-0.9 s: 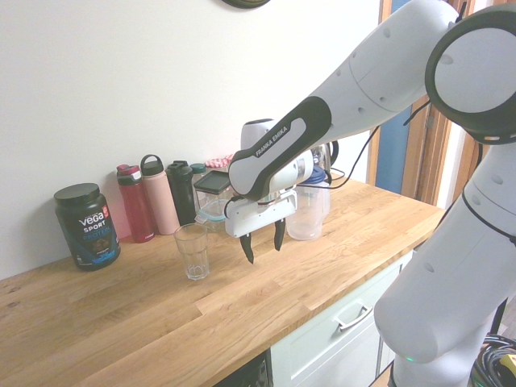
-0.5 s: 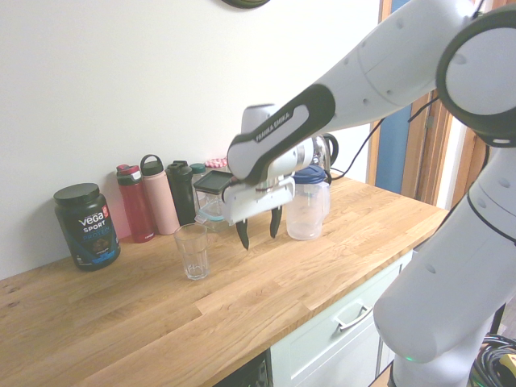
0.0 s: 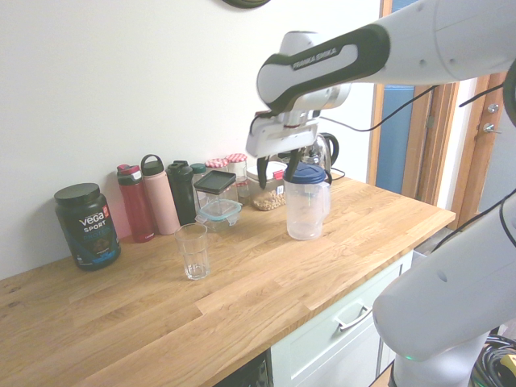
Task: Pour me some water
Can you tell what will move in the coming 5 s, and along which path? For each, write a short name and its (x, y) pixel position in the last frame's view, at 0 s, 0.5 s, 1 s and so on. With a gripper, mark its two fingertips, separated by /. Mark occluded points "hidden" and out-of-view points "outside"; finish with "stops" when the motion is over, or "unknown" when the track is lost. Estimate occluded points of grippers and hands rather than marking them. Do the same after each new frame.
clear pitcher with blue lid: (306, 202) (306, 202) (306, 202) (306, 202) (305, 201) (302, 197) (300, 193) (286, 198) (263, 207) (249, 208) (242, 205)
robot gripper: (263, 189)/(288, 181) (307, 177)/(328, 170) (313, 197)/(333, 189) (314, 210)/(332, 201) (313, 210)/(328, 201) (315, 200)/(326, 194) (316, 191)/(323, 187) (306, 190)/(310, 188) (283, 193)/(286, 191) (263, 192)/(266, 189) (251, 190)/(253, 187)

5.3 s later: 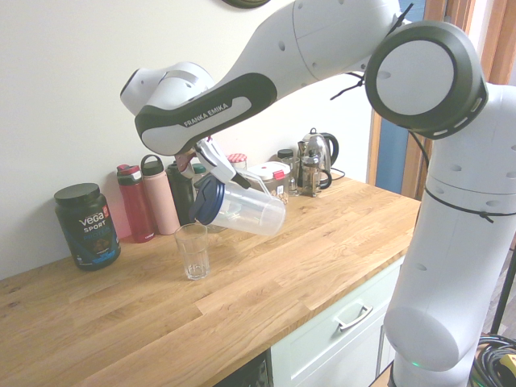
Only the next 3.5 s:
clear pitcher with blue lid: (239, 204) (237, 204) (246, 189) (270, 179) (301, 177) (313, 190) (315, 197) (311, 198)
robot gripper: (247, 189)/(249, 186) (246, 188)/(248, 185) (259, 174)/(262, 172) (285, 168)/(289, 166) (315, 171)/(320, 168) (324, 193)/(329, 191) (324, 204)/(329, 201) (320, 206)/(326, 202)

